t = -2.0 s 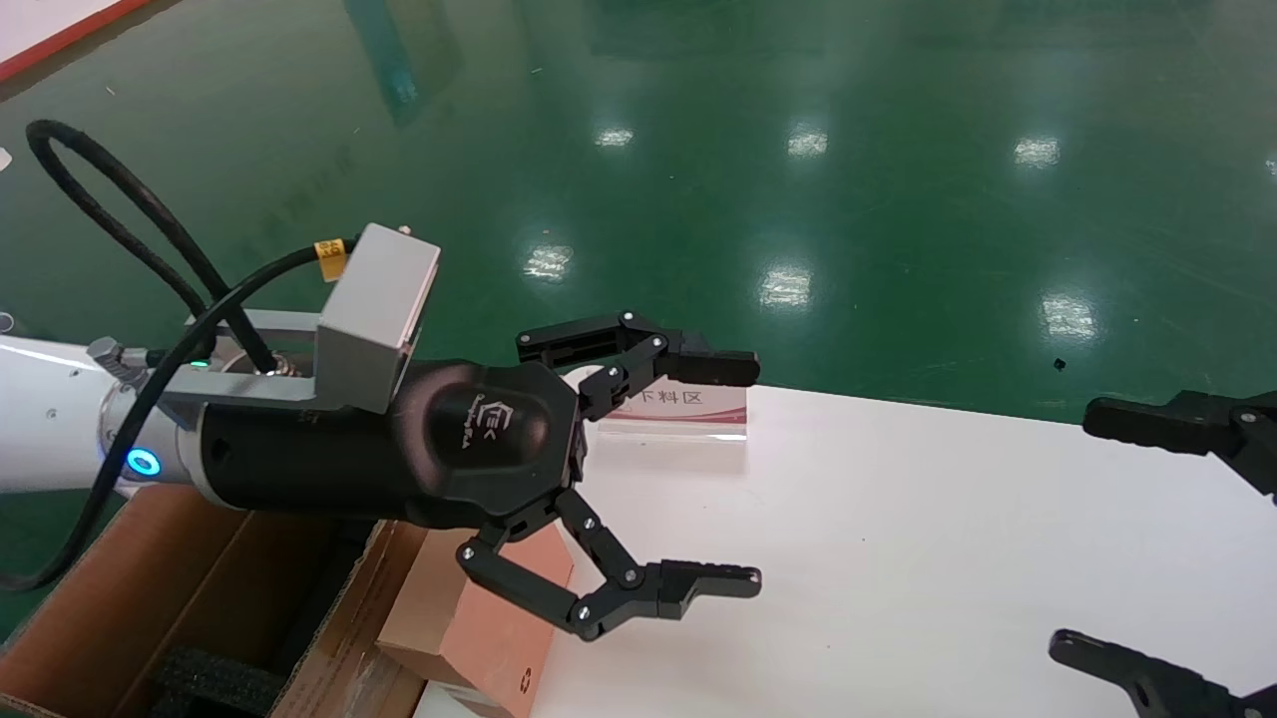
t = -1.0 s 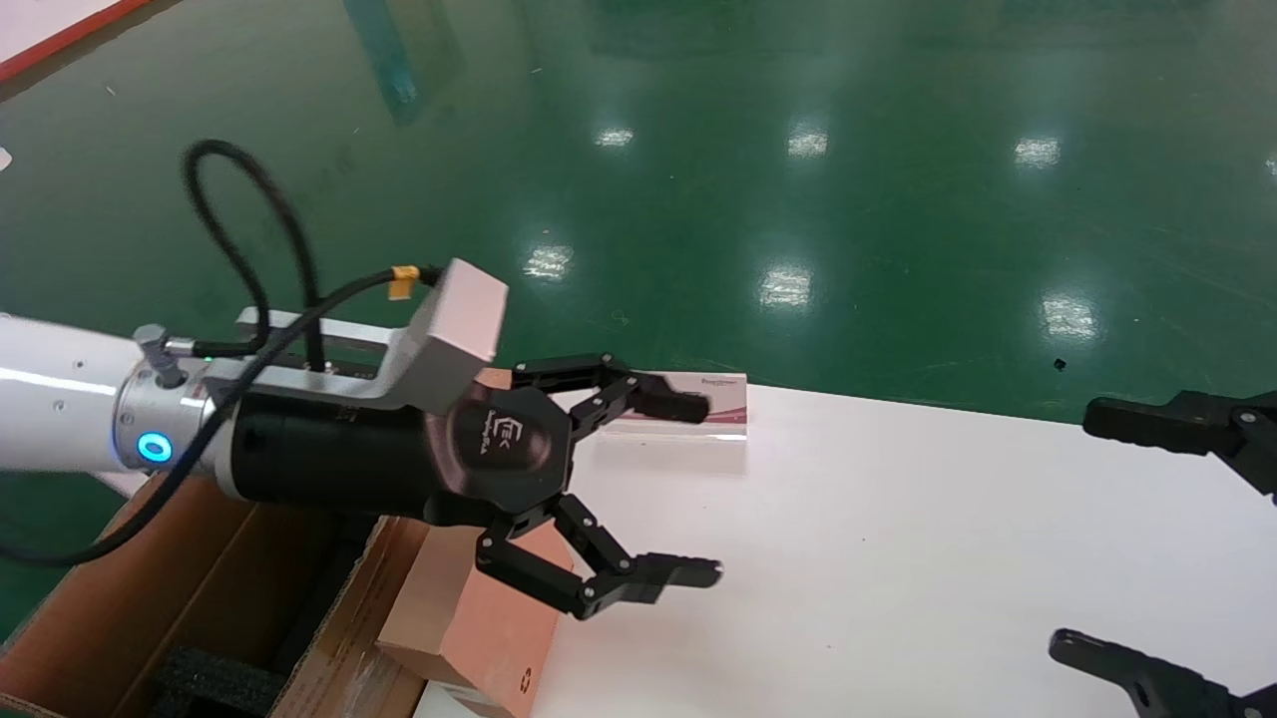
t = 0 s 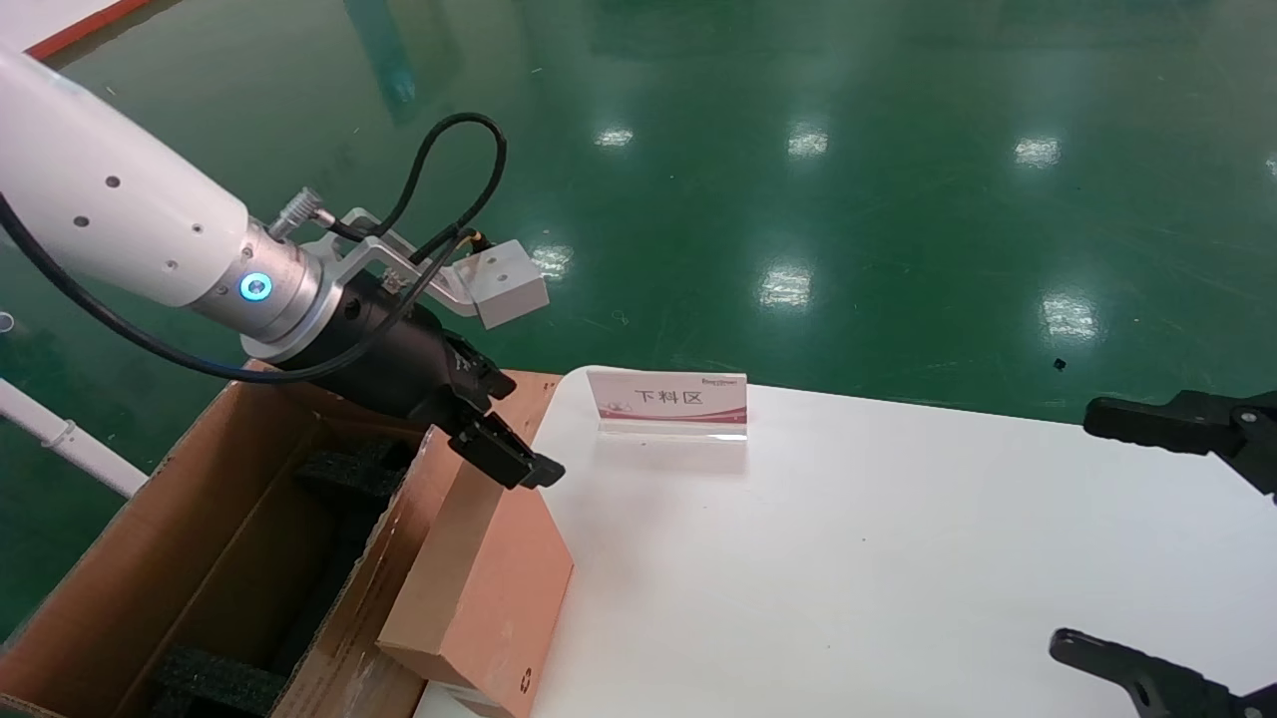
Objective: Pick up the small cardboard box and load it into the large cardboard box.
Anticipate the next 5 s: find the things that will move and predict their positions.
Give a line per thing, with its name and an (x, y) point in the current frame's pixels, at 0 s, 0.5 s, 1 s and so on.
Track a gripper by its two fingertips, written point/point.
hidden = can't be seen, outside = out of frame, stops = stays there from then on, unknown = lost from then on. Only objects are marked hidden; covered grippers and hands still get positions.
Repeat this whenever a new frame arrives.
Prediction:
robot's left gripper: (575, 470)/(544, 392) (542, 507)/(508, 430) (527, 555)/(492, 477) (514, 566)/(474, 489) (514, 547)/(470, 473) (516, 544)/(472, 471) (512, 562)/(467, 489) (514, 576)/(467, 504) (513, 577)/(466, 506) (510, 587)/(463, 516) (510, 590)/(462, 519)

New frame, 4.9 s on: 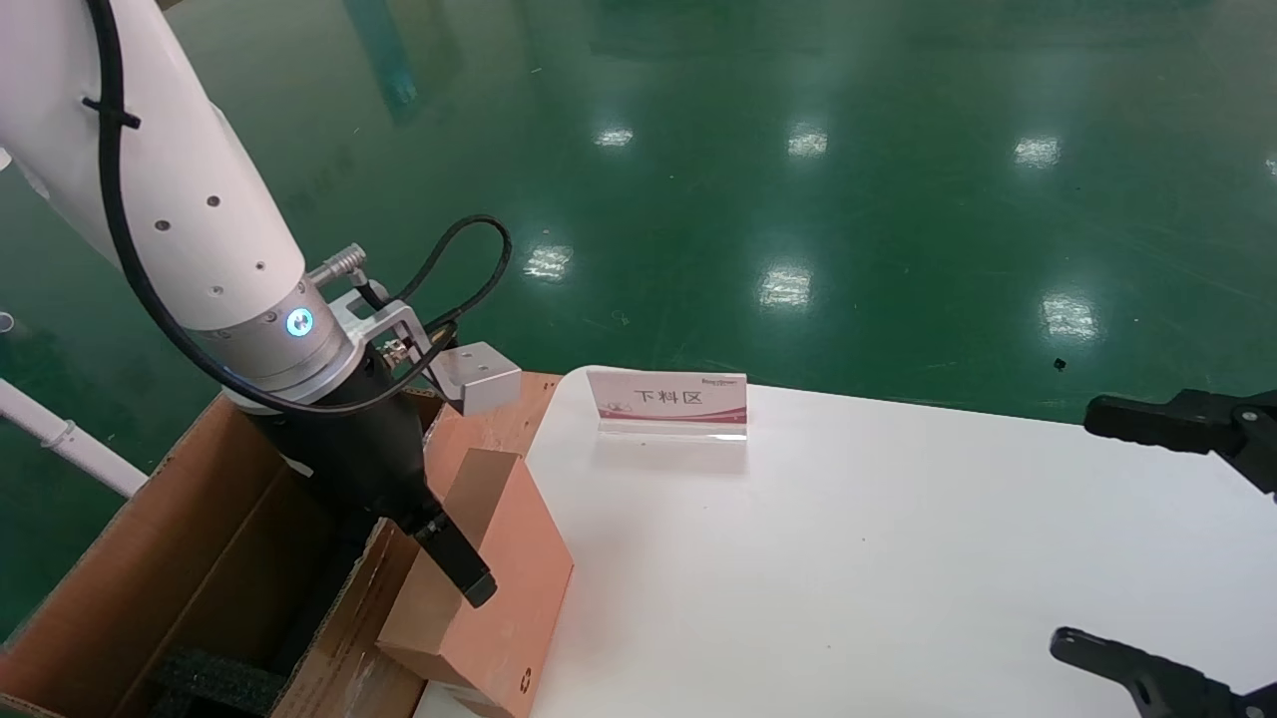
small cardboard box: (479, 586) (479, 586) (459, 584) (458, 584) (457, 583) (460, 577) (475, 548) (401, 474) (269, 369) (176, 418) (143, 514)
robot's left gripper: (510, 590)/(462, 519) (501, 598)/(456, 529) (487, 611)/(446, 545) (482, 616)/(442, 551) (480, 616)/(442, 555) (478, 609)/(451, 565) (488, 566)/(471, 538) (444, 412)/(427, 390) (299, 310)/(276, 290) (198, 470)/(174, 452) (188, 518)/(164, 504)
robot's right gripper: outside outside outside outside outside outside (1250, 711)/(1264, 587) (1241, 659)/(1245, 625) (1241, 648)/(1243, 635) stops

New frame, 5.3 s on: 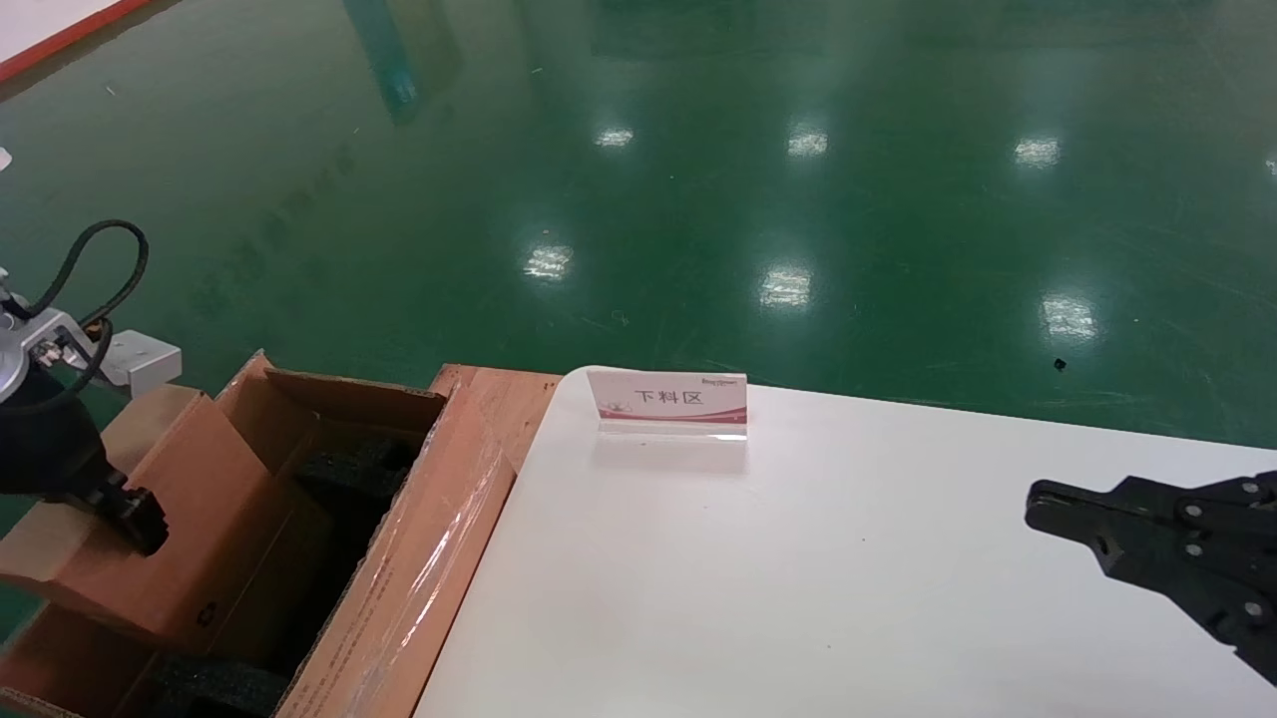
small cardboard box: (154, 523) (148, 529) (159, 517) (175, 509) (183, 517) (184, 525) (209, 544) (239, 568) (261, 588) (283, 608) (291, 616)
robot's left gripper: (193, 526)/(169, 513) (181, 531)/(158, 518) (191, 512)/(169, 499) (203, 506)/(181, 493) (206, 516)/(185, 504) (203, 526)/(182, 514) (205, 528)/(177, 513) (227, 526)/(182, 498) (330, 471)/(285, 425) (411, 426)/(371, 371) (514, 439)/(484, 371)
robot's right gripper: (1241, 648)/(1243, 634) (1241, 672)/(1249, 614) outside/(1275, 573) outside outside stops

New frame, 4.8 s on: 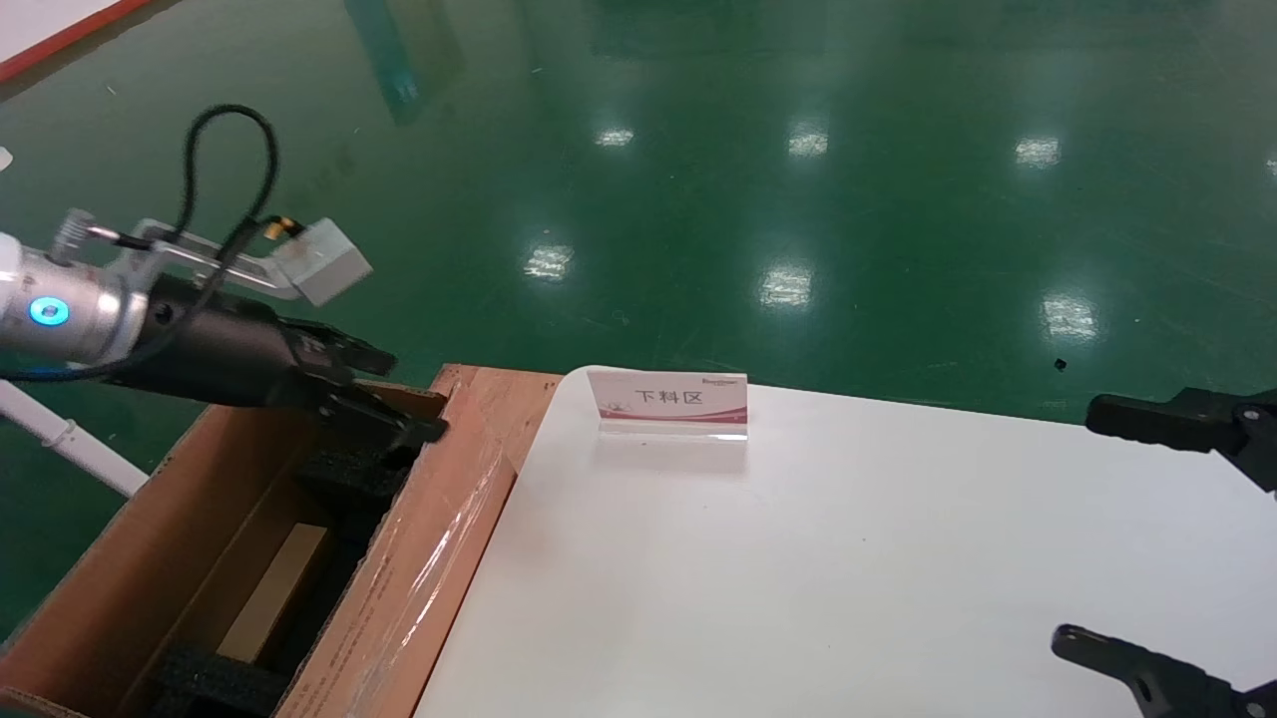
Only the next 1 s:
robot's left gripper: (464, 426)/(428, 365) (589, 467)/(568, 384) (700, 523)/(690, 407)

